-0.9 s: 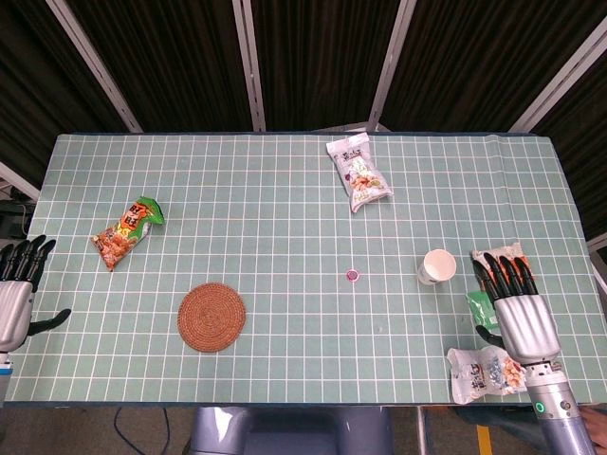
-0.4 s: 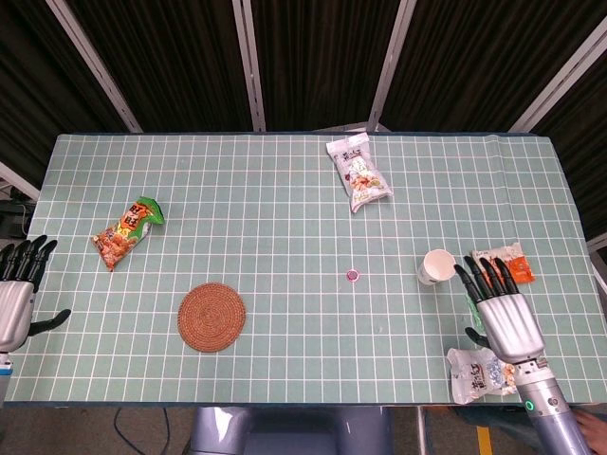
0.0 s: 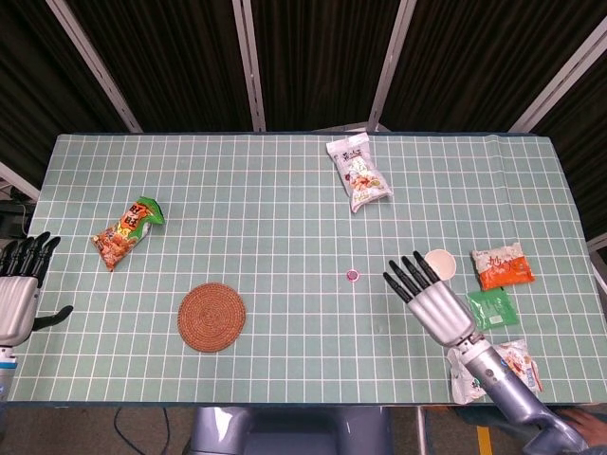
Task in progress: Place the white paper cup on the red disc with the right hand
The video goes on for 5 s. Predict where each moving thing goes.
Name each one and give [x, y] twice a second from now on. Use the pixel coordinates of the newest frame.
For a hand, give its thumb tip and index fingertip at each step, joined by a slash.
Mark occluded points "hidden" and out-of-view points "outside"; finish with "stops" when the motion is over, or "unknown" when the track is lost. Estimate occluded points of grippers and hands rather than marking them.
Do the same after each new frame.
white paper cup: [436, 267] [436, 267] [437, 266] [430, 269] [407, 280] [405, 288] [403, 282] [402, 270] [401, 267] [399, 268] [387, 266]
left robot hand: [72, 307]/[60, 238] [73, 308]/[61, 238] [75, 309]/[64, 239] [77, 311]/[67, 242] [77, 313]/[68, 244] [77, 315]/[69, 245] stops
right robot hand: [415, 311]/[384, 274] [419, 293]/[388, 268] [432, 287]/[405, 259] [428, 286]/[408, 262] [412, 294]/[394, 261] [412, 310]/[384, 260] [404, 306]/[377, 272] [398, 297]/[368, 269] [396, 289]/[363, 270] [395, 286]/[366, 269] [383, 281]/[363, 255]

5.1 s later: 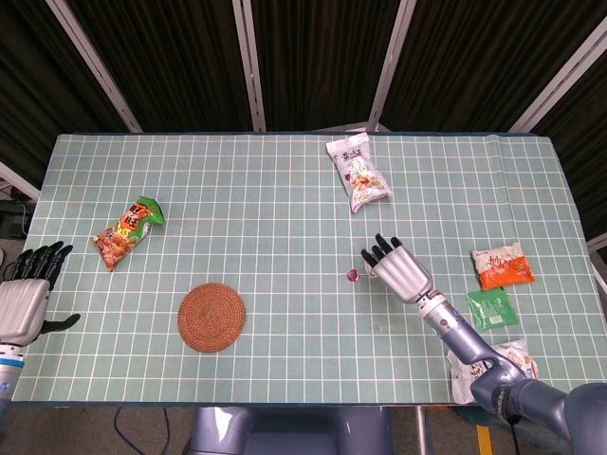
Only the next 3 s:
white paper cup: [384, 265] [370, 257] [352, 258] [353, 260] [358, 268] stops
right robot hand: [380, 280]/[362, 252] [366, 272]/[358, 232] [346, 270]/[341, 230] [346, 274]/[341, 230] [344, 290]/[341, 229] [354, 298]/[350, 234] [386, 288]/[383, 222]

